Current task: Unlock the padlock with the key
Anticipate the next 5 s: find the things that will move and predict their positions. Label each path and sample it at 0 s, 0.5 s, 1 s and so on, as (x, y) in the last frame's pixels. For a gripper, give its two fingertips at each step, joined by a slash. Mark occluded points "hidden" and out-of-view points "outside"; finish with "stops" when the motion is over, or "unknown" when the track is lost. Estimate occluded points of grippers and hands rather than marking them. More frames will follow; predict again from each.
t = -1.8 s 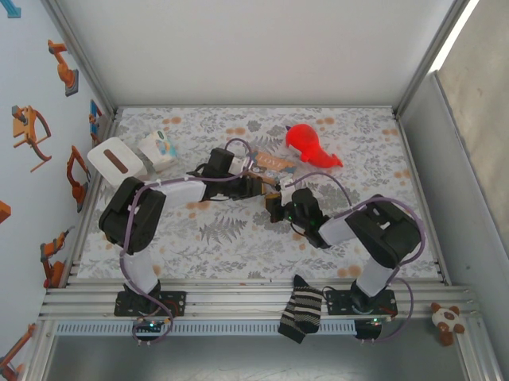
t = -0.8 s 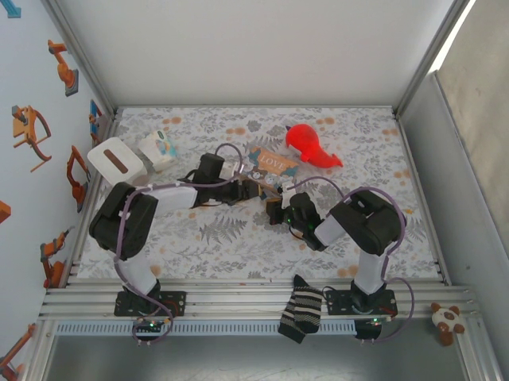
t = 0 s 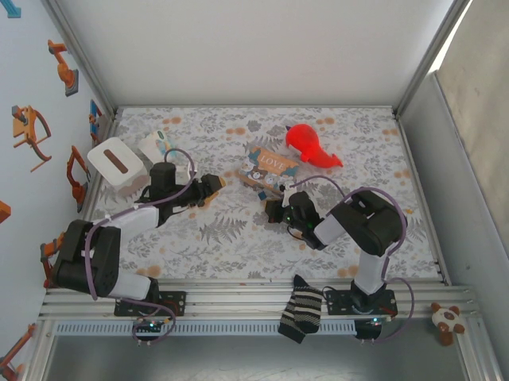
robot's left gripper: (218, 192)/(225, 185) (233, 198)/(238, 191) (244, 200)/(248, 193) (252, 200)/(255, 195) (256, 201)/(259, 196) (256, 201)/(259, 196) (257, 198)/(258, 197) stops
robot's right gripper: (266, 202)/(266, 202) (264, 201)/(264, 201) (263, 204)/(263, 204) (260, 204)/(260, 204) (259, 204)/(259, 204) (258, 203)/(258, 203) (259, 202)/(260, 203) (272, 196)/(277, 197) (276, 206)/(284, 200) (273, 217)/(282, 200) (277, 216)/(283, 199)

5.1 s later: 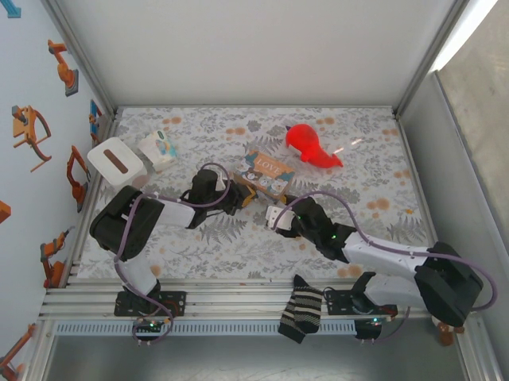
small blue padlock: (254, 196) hidden hidden hidden hidden hidden hidden (264, 204) (269, 206) stops
robot's left gripper: (254, 196)/(255, 195) (255, 196)/(255, 195) (255, 197)/(256, 196) (256, 197)/(257, 196) (256, 195)/(257, 194) (258, 197)/(259, 196) (258, 202)/(261, 196) (239, 195)/(244, 186) (226, 197)/(234, 188) (216, 190)/(229, 180) (212, 180)/(228, 174)
robot's right gripper: (276, 218)/(282, 201) (262, 210)/(265, 198) (258, 204)/(260, 197) (259, 202)/(260, 198) (260, 198)/(260, 198) (260, 202)/(260, 202) (263, 206)/(264, 206) (269, 213)/(269, 213) (273, 215)/(274, 215) (279, 214)/(285, 212) (276, 209)/(292, 206)

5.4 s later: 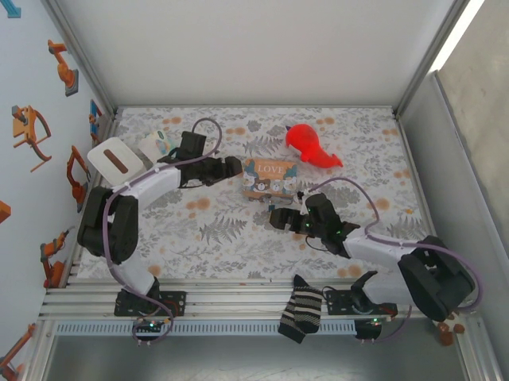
orange LOVE tin box: (270, 179) (269, 178) (264, 176) (253, 177) (255, 177) (256, 177) stops
robot's left gripper: (226, 176)/(242, 171) (241, 187)/(253, 182) (239, 191)/(251, 186) (234, 194)/(247, 189) (223, 176)/(236, 172) (242, 177)/(251, 174) (246, 182)/(255, 179) stops
robot's right gripper: (271, 215)/(290, 219) (271, 199)/(288, 205) (269, 185)/(285, 189) (268, 181)/(284, 182) (279, 193)/(295, 193) (273, 198)/(283, 198) (268, 194)/(276, 192) (264, 195)/(270, 193) (264, 196)/(268, 195) (268, 195)/(268, 195) (273, 193)/(273, 193)

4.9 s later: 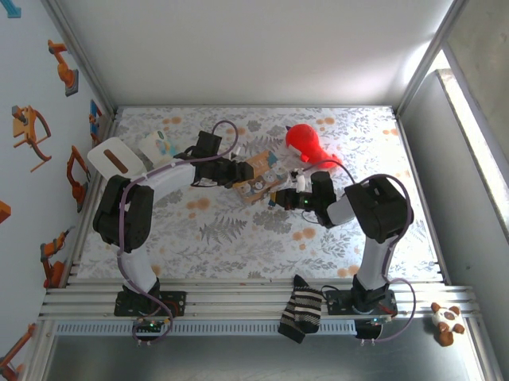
small blue padlock: (272, 202) (276, 190) (285, 191) (292, 203) (300, 214) stops
small silver key: (270, 209) (272, 198) (282, 198) (290, 209) (298, 221) stops
robot's left gripper: (246, 181)/(255, 178) (248, 182)/(256, 179) (236, 179)/(249, 176) (194, 164)/(210, 160) (173, 170)/(193, 165) (150, 172)/(178, 165) (123, 182)/(152, 173) (127, 185)/(156, 178) (136, 181)/(164, 176) (141, 184)/(168, 182) (139, 178)/(166, 176)
robot's right gripper: (272, 195)/(272, 195) (277, 185)/(277, 185) (290, 182)/(290, 182) (303, 207)/(303, 207) (301, 207)/(312, 212) (316, 195)/(338, 201) (343, 189)/(374, 195) (348, 190)/(377, 194) (340, 179)/(367, 181) (342, 176)/(369, 178) (343, 176)/(369, 178)

